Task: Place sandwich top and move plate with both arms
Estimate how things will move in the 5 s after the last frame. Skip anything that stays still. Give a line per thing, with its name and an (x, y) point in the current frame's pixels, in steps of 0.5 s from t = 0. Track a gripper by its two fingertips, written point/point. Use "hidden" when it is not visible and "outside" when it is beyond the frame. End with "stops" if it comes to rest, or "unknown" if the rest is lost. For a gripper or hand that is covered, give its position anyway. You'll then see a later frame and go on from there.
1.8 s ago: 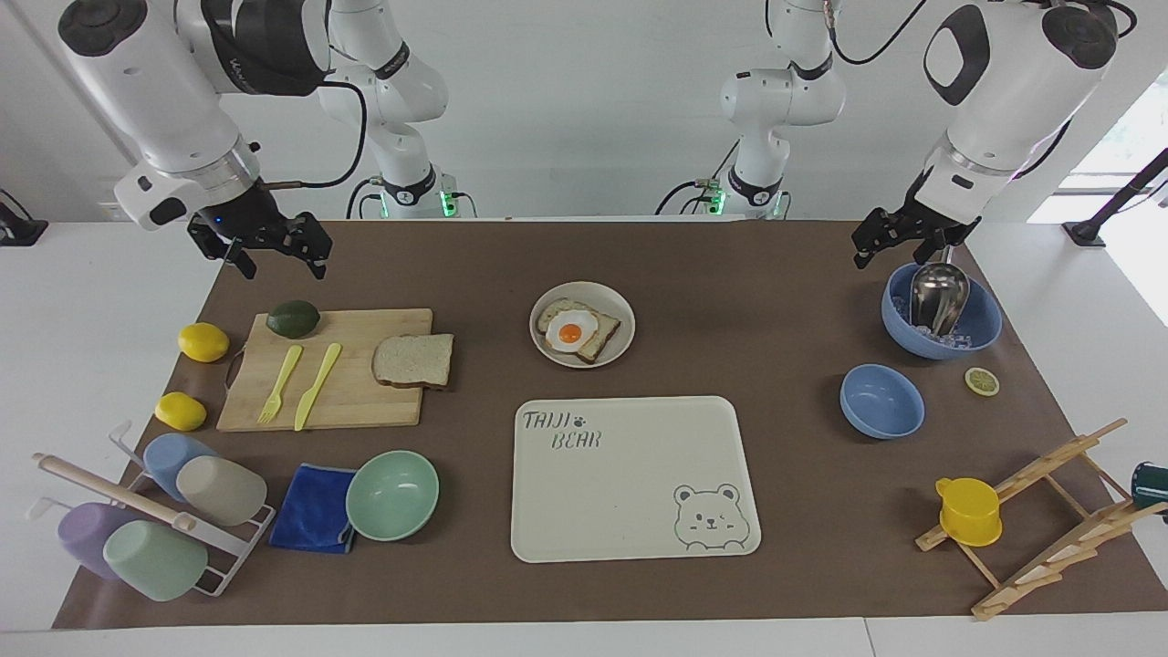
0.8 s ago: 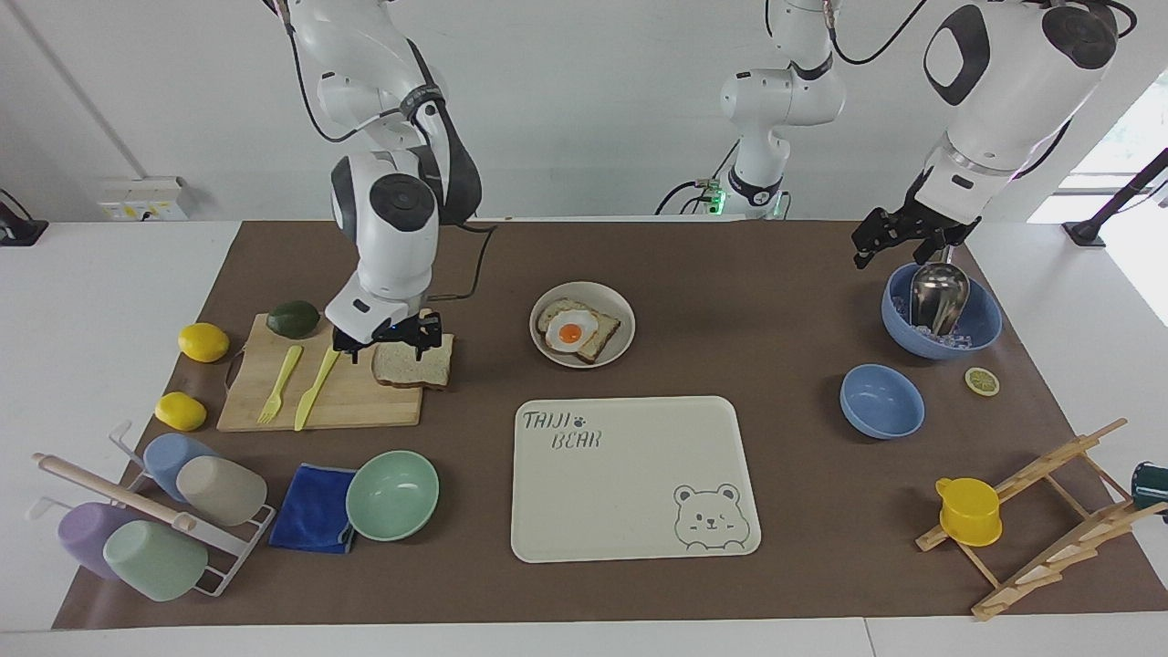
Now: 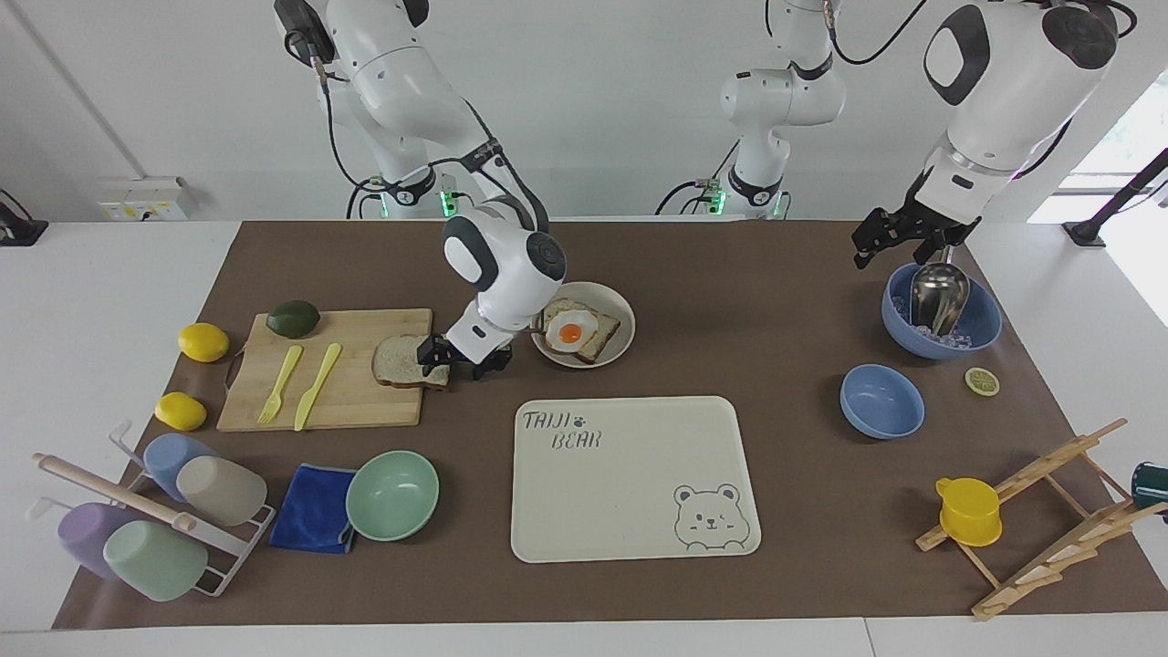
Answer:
plain bread slice: (412, 360) (412, 360) (411, 360) (414, 355) (460, 307) (547, 308) (557, 309) (559, 312) (564, 320) (568, 324) (575, 326)
robot's right gripper: (425, 373)/(472, 377) (411, 370)/(456, 374) (420, 365)/(446, 367) (426, 358)/(433, 359) (465, 300)/(470, 301) (543, 300)/(548, 300) (561, 299)/(566, 299) (563, 306)/(567, 306) (573, 315)/(577, 315) (581, 321)/(585, 322) (583, 327)/(610, 326)

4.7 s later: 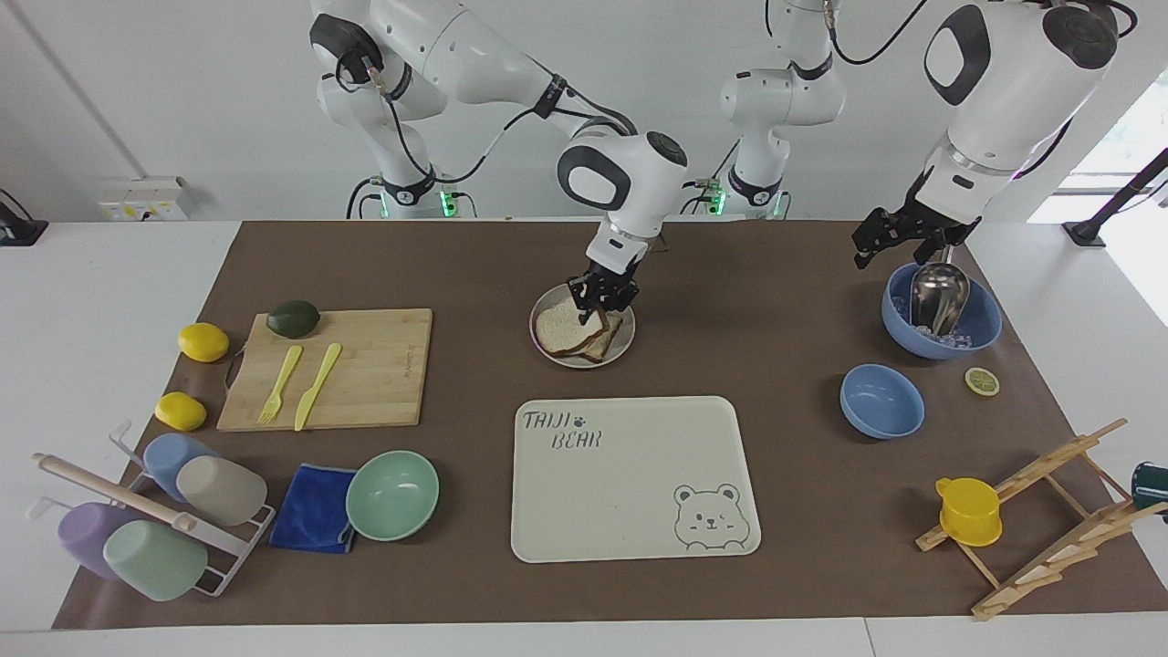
robot's left gripper: (863, 264)/(918, 260) (863, 264)/(918, 260) (863, 264)/(918, 260) (863, 264)/(918, 260) (803, 285)/(856, 285) (684, 324)/(733, 325) (637, 334)/(681, 337) (626, 331)/(663, 334) (628, 336)/(656, 338) (626, 336)/(647, 338) (629, 335)/(631, 336)
robot's right gripper: (583, 323)/(590, 323) (587, 323)/(628, 321) (526, 308)/(583, 313) (328, 282)/(391, 288) (282, 252)/(344, 257) (279, 250)/(342, 254) (269, 240)/(331, 244) (255, 249)/(318, 251) stops

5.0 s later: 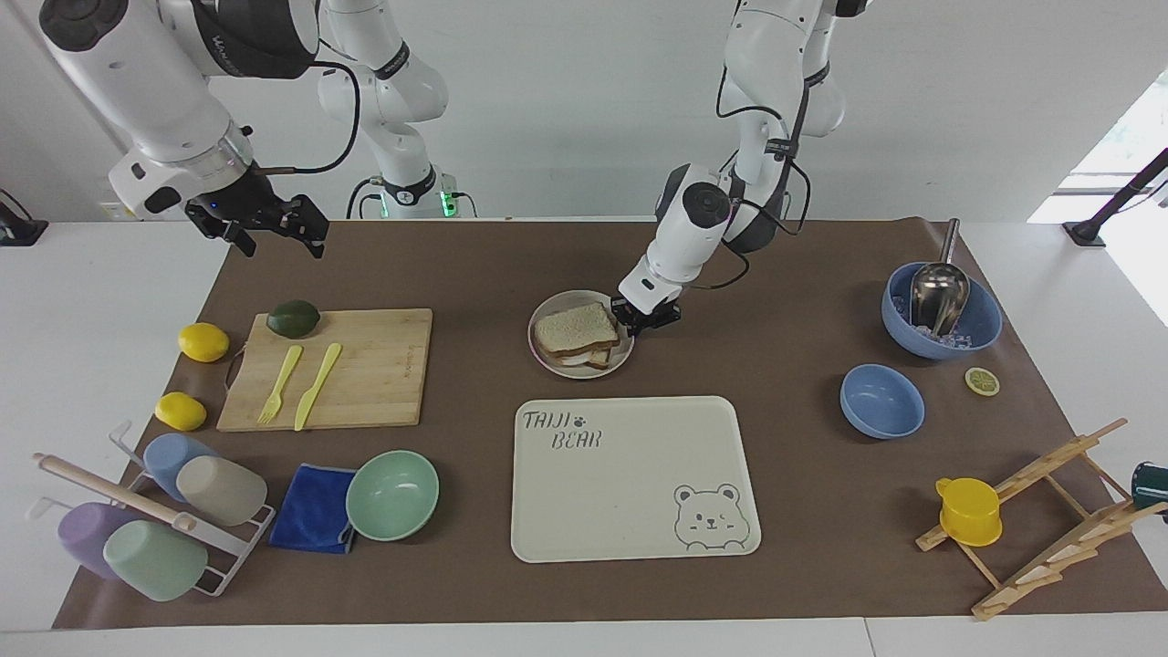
plain bread slice: (575, 330) (579, 332) (593, 336) (628, 365) (634, 405) (637, 435) (631, 445) stops
round white plate: (580, 334) (585, 336) (600, 339) (637, 369) (644, 409) (646, 439) (641, 448) stops
toast with fried egg: (577, 339) (581, 341) (598, 345) (635, 376) (641, 417) (643, 448) (638, 457) stops
robot's left gripper: (629, 335)/(631, 335) (631, 337)/(633, 337) (652, 332)/(654, 332) (694, 361)/(696, 361) (708, 419)/(710, 419) (704, 437)/(706, 438) (700, 446)/(702, 446) (690, 448)/(714, 452) (698, 437)/(744, 445) (787, 389)/(838, 393) (887, 288)/(944, 287)

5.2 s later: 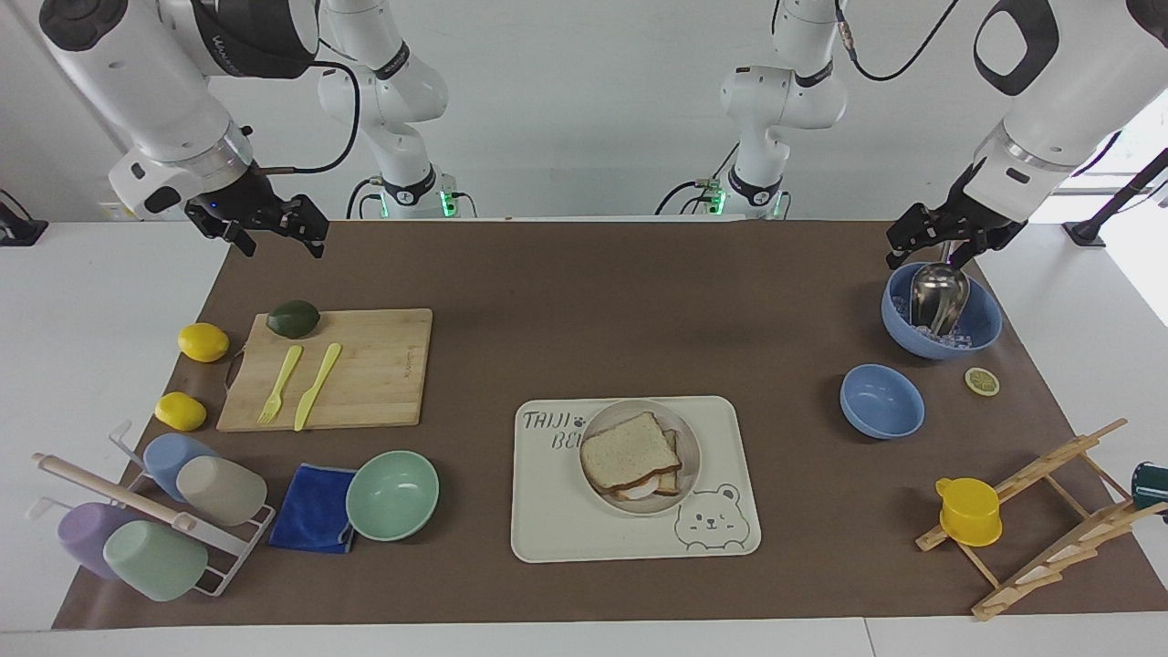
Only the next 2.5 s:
robot's left gripper: (896, 265)/(954, 264) (863, 260)/(919, 261) stops

